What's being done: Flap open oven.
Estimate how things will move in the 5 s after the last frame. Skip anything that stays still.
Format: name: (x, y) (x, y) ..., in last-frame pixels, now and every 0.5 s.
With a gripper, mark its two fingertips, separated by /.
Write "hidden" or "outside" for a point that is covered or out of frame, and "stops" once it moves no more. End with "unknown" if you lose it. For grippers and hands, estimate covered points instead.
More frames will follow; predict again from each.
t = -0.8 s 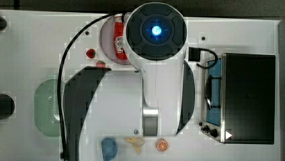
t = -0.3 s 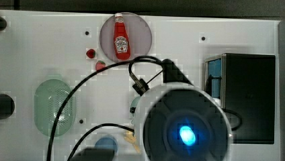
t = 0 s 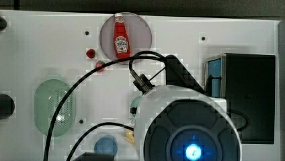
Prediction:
blue oven door with black handle: (213, 93) (213, 93) (213, 93) (213, 93) (213, 93) (213, 93) (213, 93) (212, 92) (205, 92) (197, 92) (192, 91)
gripper: (168, 114)/(147, 88) (163, 106)/(156, 96) (175, 106)/(169, 99) (193, 102)/(186, 98) (221, 99)/(213, 97) (228, 104)/(220, 102) (224, 99)/(216, 98) (219, 98)/(212, 98) (211, 95)/(204, 95) (194, 91)/(187, 92) (180, 91)/(174, 92)

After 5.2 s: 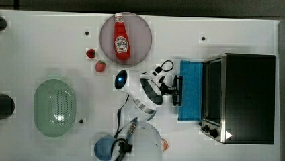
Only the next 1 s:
gripper: (176, 93)/(171, 93) (173, 93)/(169, 94) (171, 89)/(166, 90)

